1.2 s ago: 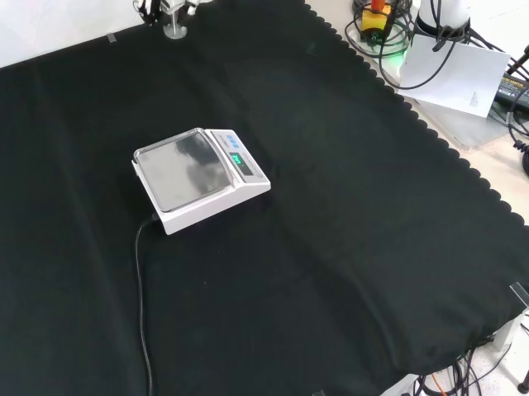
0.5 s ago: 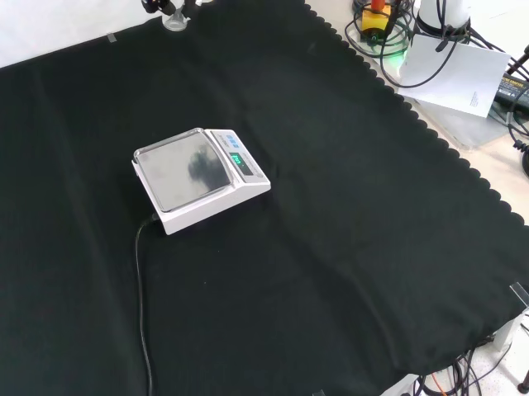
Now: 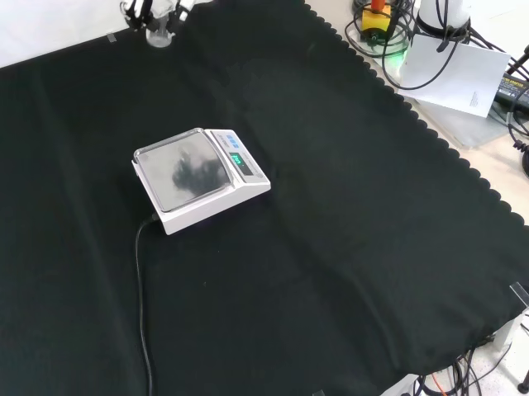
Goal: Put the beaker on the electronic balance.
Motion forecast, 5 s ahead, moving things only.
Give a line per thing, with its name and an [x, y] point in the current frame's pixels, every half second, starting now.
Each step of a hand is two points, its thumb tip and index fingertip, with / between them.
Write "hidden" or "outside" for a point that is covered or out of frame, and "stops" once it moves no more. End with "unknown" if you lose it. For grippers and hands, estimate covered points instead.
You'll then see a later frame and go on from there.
clear glass beaker: [159, 25] [138, 65] [147, 88] [157, 111] [168, 123] [172, 133] [174, 145] [179, 150] [183, 148] [189, 148] [188, 148]
white five-fingered robot hand: [172, 27]/[153, 26] [150, 68]/[131, 68] [160, 90]/[141, 92] [170, 112]/[151, 115] [182, 123]/[163, 129] [186, 134]/[168, 140] [188, 147]/[171, 153] [193, 152]/[176, 159] [200, 151]/[177, 161] [212, 153]/[174, 172] [215, 148]/[159, 173]

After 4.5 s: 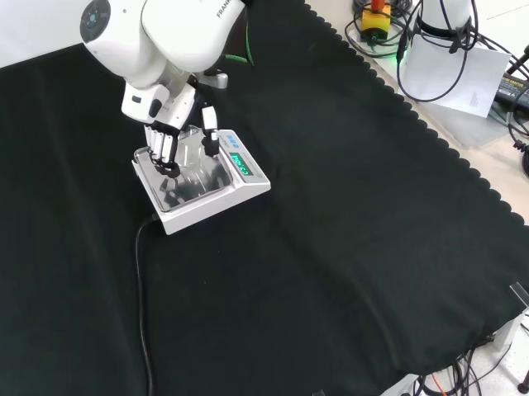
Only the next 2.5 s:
white five-fingered robot hand: [212, 153]/[174, 172] [215, 148]/[159, 173] [218, 140]/[146, 170] [217, 116]/[142, 143] [222, 67]/[149, 82] [238, 32]/[180, 40]

